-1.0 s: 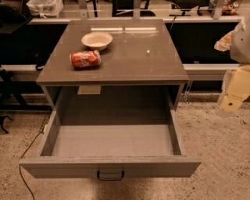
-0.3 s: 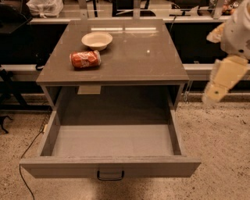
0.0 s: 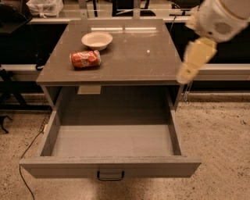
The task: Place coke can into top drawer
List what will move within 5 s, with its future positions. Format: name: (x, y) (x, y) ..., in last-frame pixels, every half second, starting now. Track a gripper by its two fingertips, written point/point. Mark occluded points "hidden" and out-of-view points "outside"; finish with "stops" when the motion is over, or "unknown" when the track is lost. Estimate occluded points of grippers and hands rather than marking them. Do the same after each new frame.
red coke can: (85, 59) (85, 59) (85, 59) (85, 59) (85, 59) (85, 59) (85, 59) (83, 60) (79, 62) (76, 62) (82, 57)
robot gripper: (182, 81)/(187, 25) (134, 59)/(135, 17) (111, 54)/(111, 20) (100, 58)/(102, 28) (89, 61)/(93, 36) (81, 66)/(87, 41) (75, 69)/(82, 45) (73, 69)/(79, 50) (71, 68)/(76, 55) (70, 69)/(74, 56) (76, 64)/(80, 51)

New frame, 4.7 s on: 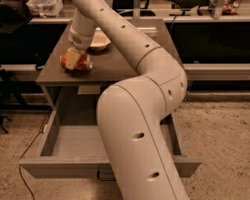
red coke can: (76, 62) (85, 55) (91, 60) (92, 62) (103, 68) (115, 79) (120, 93) (126, 107) (122, 116) (115, 121) (109, 129)
robot gripper: (70, 69)/(74, 56) (79, 61)/(82, 49) (85, 65)/(88, 54) (86, 67)/(90, 55) (96, 73)/(100, 62) (107, 83)/(112, 72) (112, 97)/(117, 87) (117, 110)/(123, 101) (114, 118)/(120, 109) (108, 124)/(115, 115) (104, 129)/(111, 120)

